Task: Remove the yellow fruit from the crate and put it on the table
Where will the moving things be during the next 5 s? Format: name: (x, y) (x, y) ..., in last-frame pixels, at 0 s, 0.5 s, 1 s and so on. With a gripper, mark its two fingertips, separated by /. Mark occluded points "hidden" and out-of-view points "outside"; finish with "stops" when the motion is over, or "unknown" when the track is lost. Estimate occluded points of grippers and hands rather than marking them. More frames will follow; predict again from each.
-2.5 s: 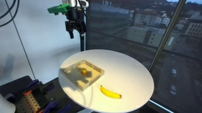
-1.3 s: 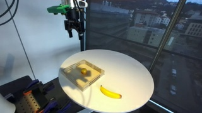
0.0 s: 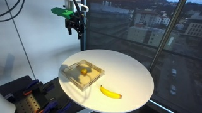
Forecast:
gripper: (79, 39)/(70, 35) (80, 39)/(71, 35) (81, 40)/(72, 37) (83, 43)/(75, 40) (83, 45)/(76, 42) (83, 48)/(77, 45) (84, 52)/(78, 48) (85, 54)/(79, 50) stops

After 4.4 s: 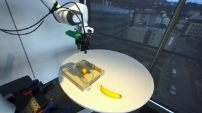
gripper: (85, 54)/(79, 50) (85, 54)/(79, 51) (85, 55)/(79, 51) (87, 55)/(81, 51) (88, 57)/(81, 53) (88, 59)/(82, 55) (88, 60)/(82, 57) (88, 62)/(82, 59) (88, 64)/(82, 61) (87, 66)/(82, 63) (87, 68)/(81, 64)

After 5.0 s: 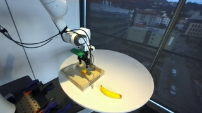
gripper: (87, 68)/(81, 64) (87, 69)/(81, 65) (87, 70)/(81, 67) (87, 72)/(81, 68) (87, 72)/(81, 69) (87, 73)/(81, 69) (87, 73)/(81, 69) (88, 72)/(82, 69) (88, 73)/(82, 69) (87, 73)/(83, 70) (86, 73)/(82, 70)

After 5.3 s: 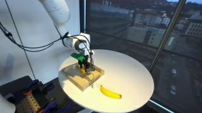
round yellow fruit: (83, 71) (83, 68) (84, 66) (84, 64) (84, 61) (85, 59) (86, 57) (87, 56) (89, 57) (92, 58) (95, 60)
gripper: (86, 72)/(81, 69) (86, 69)/(82, 66) (86, 67)/(82, 64) (86, 64)/(82, 62) (87, 62)/(82, 60) (87, 60)/(83, 58) (88, 58)/(84, 56) (89, 57)/(84, 55) (91, 58)/(87, 55) (94, 59)/(90, 57) (98, 61)/(93, 59)

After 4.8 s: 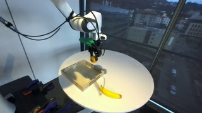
round yellow fruit: (94, 59) (97, 61) (99, 63) (100, 65) (101, 66) (100, 67) (99, 70) (98, 72) (98, 74) (98, 76) (99, 78)
gripper: (96, 60)/(92, 58) (100, 62)/(95, 60) (102, 64)/(97, 61) (102, 66)/(98, 63) (103, 68)/(99, 64) (102, 69)/(98, 65) (101, 72)/(97, 68) (101, 74)/(97, 70) (101, 76)/(97, 71) (101, 77)/(97, 73) (101, 80)/(97, 76)

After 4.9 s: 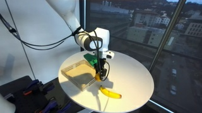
round yellow fruit: (99, 77) (99, 81) (98, 83) (98, 85) (94, 93) (91, 108) hidden hidden hidden hidden hidden
gripper: (101, 79)/(97, 75) (101, 83)/(97, 78) (100, 85)/(97, 80) (100, 87)/(96, 81) (101, 87)/(96, 80) (101, 87)/(96, 80) (101, 87)/(96, 80) (99, 84)/(94, 77) (98, 76)/(93, 70) (98, 70)/(91, 65) (96, 66)/(89, 61)

